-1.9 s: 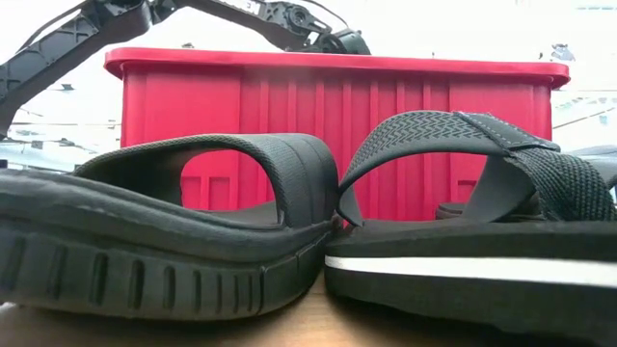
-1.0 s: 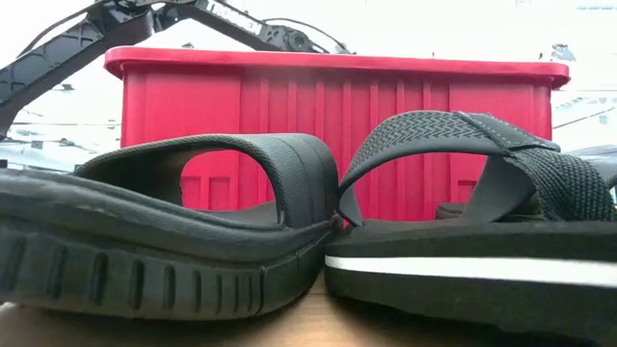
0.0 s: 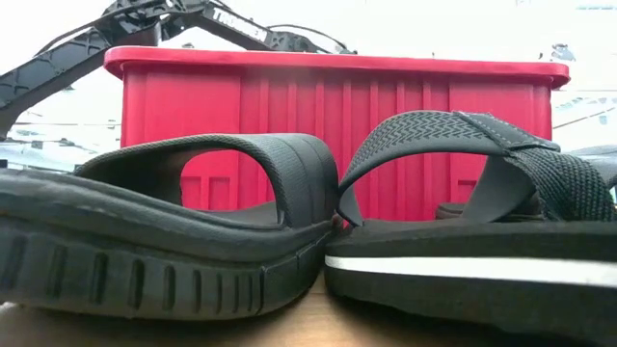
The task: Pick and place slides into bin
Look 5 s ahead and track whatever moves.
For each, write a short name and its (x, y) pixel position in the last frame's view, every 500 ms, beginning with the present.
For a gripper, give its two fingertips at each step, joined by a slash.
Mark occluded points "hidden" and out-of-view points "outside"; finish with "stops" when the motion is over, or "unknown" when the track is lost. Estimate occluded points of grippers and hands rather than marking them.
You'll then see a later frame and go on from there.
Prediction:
robot's left gripper: (372, 162)/(375, 161) (353, 176)/(355, 176) (356, 136)/(358, 136) (306, 67)/(307, 64) outside outside outside (230, 10)/outside (217, 136)/(199, 113) (234, 150)/(219, 131) (219, 162)/(200, 140)

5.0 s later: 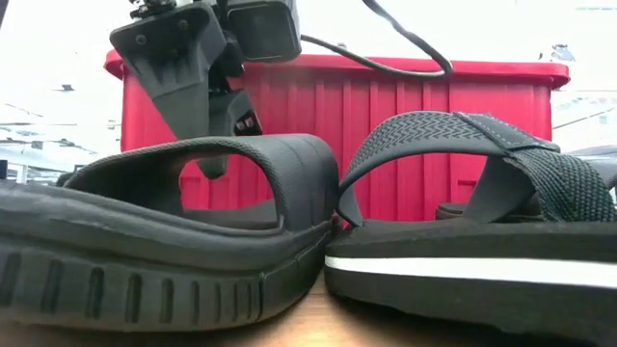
black slide sandal: (164, 237) (156, 244) (161, 251) (164, 172) (167, 71) hidden hidden (243, 8) (239, 46) hidden hidden
robot's left gripper: (219, 162)/(200, 140) (188, 151)/(164, 121) (180, 164)/(151, 134) (172, 137)/(170, 135) (146, 35)/(145, 34) outside outside outside (249, 27)/(249, 27) (246, 79)/(246, 79) (233, 70)/(233, 70)

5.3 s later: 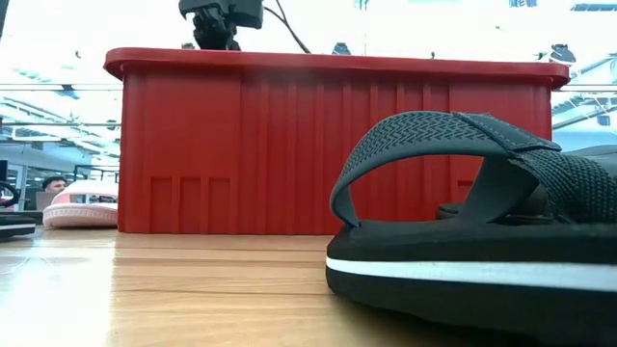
robot's left gripper: (229, 78)/(229, 78) (224, 110)/(224, 110) (226, 134)/(226, 134) (226, 142)/(226, 142) (219, 151)/(219, 151) (219, 153)/(219, 152) (220, 154)/(218, 152) (218, 156)/(215, 154) (250, 104)/(249, 101) (256, 20)/(255, 14) outside

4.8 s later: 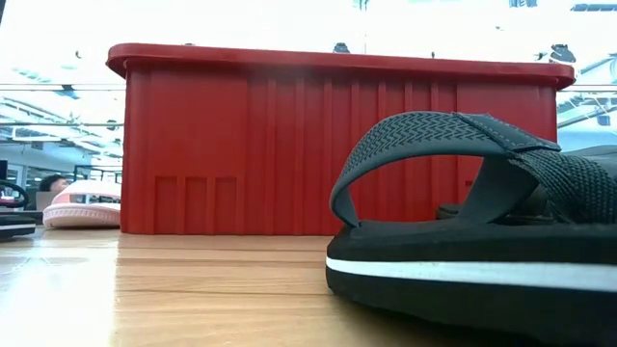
black slide sandal: (550, 204) (550, 204) (550, 204) (550, 204) (551, 205) (556, 210) (561, 217) (561, 211) (561, 205) (561, 188) (547, 64)
black flip-flop with white stripe: (482, 238) (482, 238) (482, 238) (482, 237) (469, 239) (405, 249) (359, 253) stops
robot's right gripper: outside outside outside/(568, 62) outside/(605, 158) outside outside outside outside outside outside outside

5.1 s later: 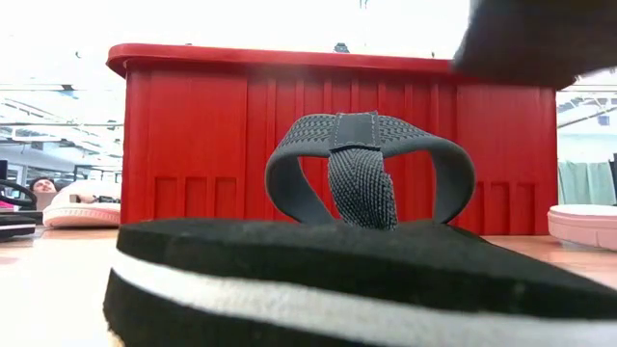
black slide sandal: (544, 34) hidden (359, 5) hidden hidden hidden hidden hidden hidden hidden hidden
robot's left gripper: outside outside outside outside outside outside outside outside outside outside (251, 5)/outside
robot's right gripper: outside outside outside (347, 51)/(347, 51) (326, 136)/(326, 136) (319, 152)/(319, 152) (317, 151)/(316, 151) (312, 153)/(311, 153) (310, 154)/(306, 151) (302, 147)/(296, 143) (319, 78)/(315, 76)

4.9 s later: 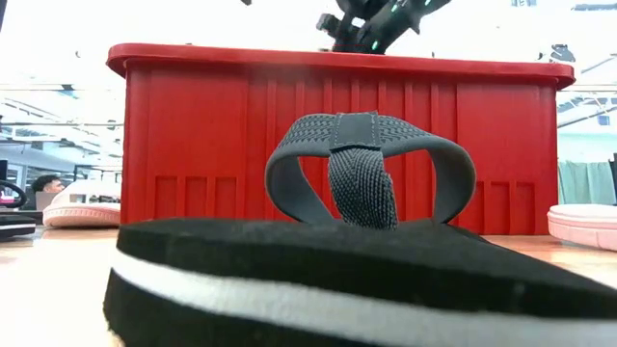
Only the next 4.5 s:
robot's left gripper: outside (274, 47)/(277, 41) (289, 123)/(289, 119) (297, 161)/(297, 158) (322, 156)/(322, 153) (316, 173)/(316, 171) (305, 177)/(306, 176) (301, 150)/(302, 149) (287, 76)/(289, 72) (283, 1)/outside
robot's right gripper: (309, 101)/(305, 97) outside outside outside outside outside outside outside (418, 14)/(415, 17) outside

